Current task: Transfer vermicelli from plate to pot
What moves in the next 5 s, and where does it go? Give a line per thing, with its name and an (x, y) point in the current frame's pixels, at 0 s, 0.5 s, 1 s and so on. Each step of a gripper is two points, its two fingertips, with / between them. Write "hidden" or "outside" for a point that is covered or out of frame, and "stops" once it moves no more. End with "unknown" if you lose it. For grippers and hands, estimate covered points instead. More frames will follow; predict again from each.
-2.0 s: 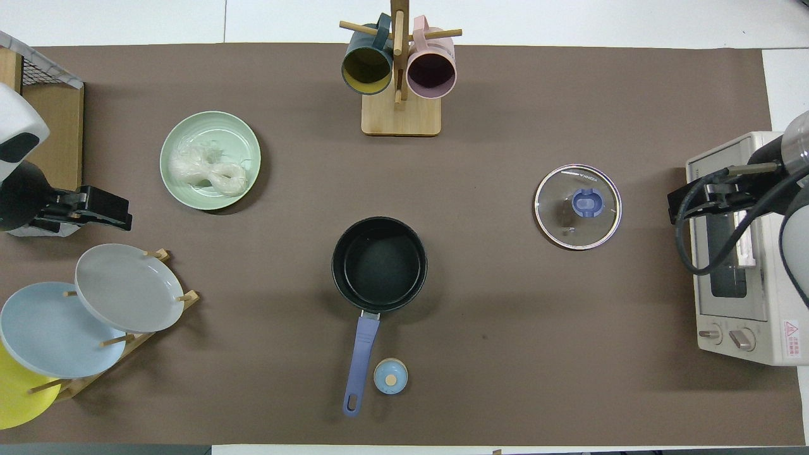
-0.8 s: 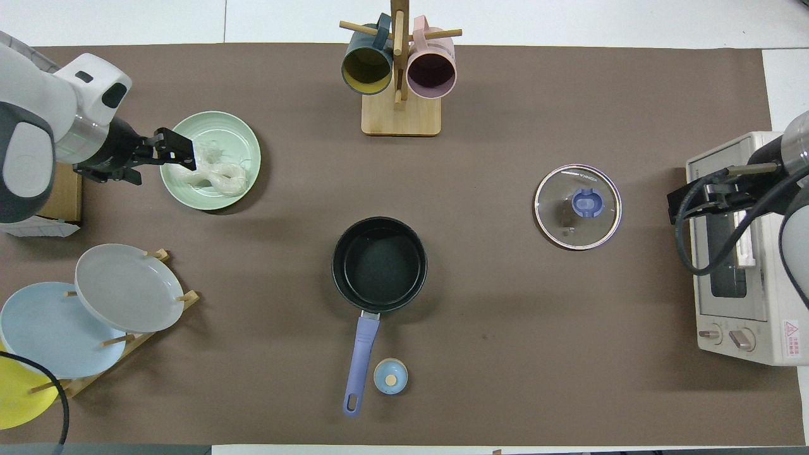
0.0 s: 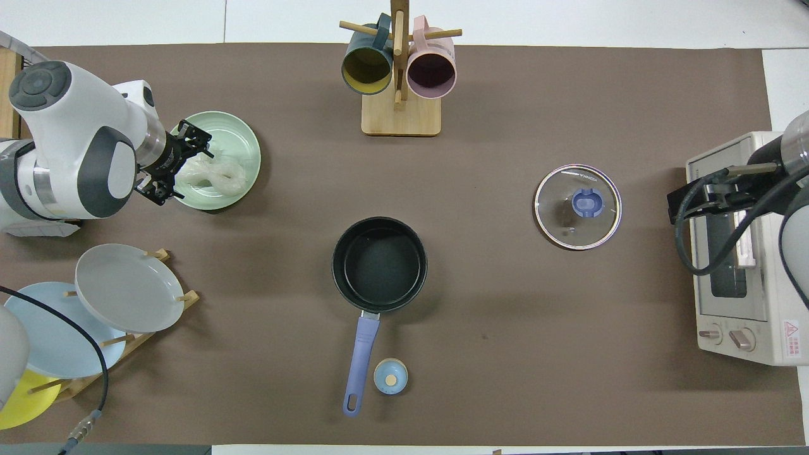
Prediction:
white vermicelli bundle: (209, 171) (209, 171) (211, 172) (217, 168) (224, 157) (265, 182) (364, 271) (386, 288) (387, 285) (383, 278) (380, 276)
robot's left gripper: (205, 154)/(179, 191) (208, 148)/(187, 188) (206, 156)/(194, 177) (202, 160)/(197, 169) (205, 138)/(199, 146) (242, 155)/(234, 165) (351, 241)/(341, 248) (378, 268)/(369, 273) (380, 264)/(372, 269) (378, 264)/(370, 268) (376, 259)/(365, 264)

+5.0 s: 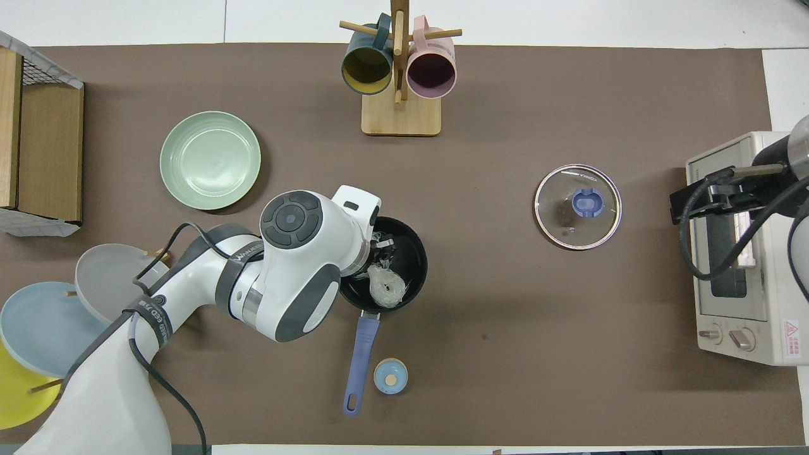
robot's left gripper: (376, 259)/(365, 264) (374, 241)/(322, 262) (262, 215)/(201, 231) (159, 210)/(97, 217) (143, 205)/(77, 210) (136, 207)/(67, 211) (140, 210)/(72, 213) stops

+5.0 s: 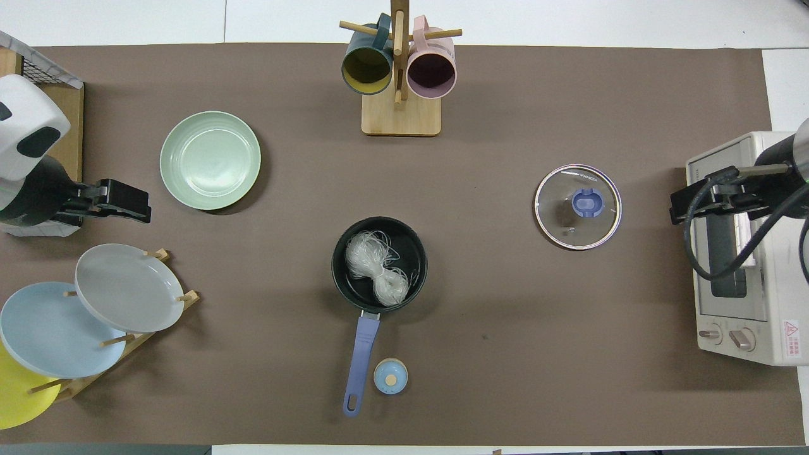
glass lid with blue knob: (578, 207) (578, 207) (578, 207) (578, 207) (578, 207) (578, 207) (578, 207) (577, 208) (534, 217) (456, 232) hidden
robot's right gripper: (747, 211)/(680, 213) (747, 211)/(680, 213) (747, 211)/(680, 213) (733, 194)/(668, 196) (660, 178)/(607, 181) (619, 188)/(574, 192) (609, 198)/(566, 202) (600, 198)/(572, 204) (590, 195)/(560, 201) (492, 213)/(457, 212) (427, 245)/(392, 242)

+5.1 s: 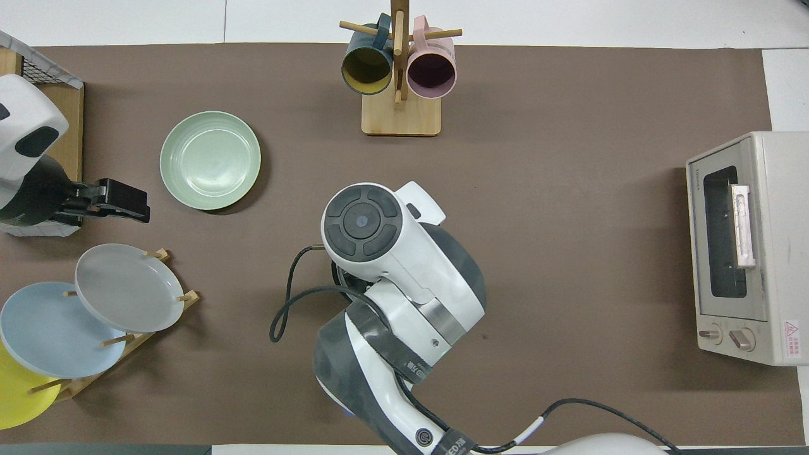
robot's right gripper: (417, 252)/(383, 249) (406, 254)/(373, 251) (406, 255)/(373, 252) (406, 253)/(374, 250) (411, 251)/(370, 246) (470, 211)/(417, 204) (634, 203)/(569, 200) (741, 211)/(671, 212) (768, 205)/(700, 205) (742, 208)/(676, 213) (758, 215)/(692, 218)

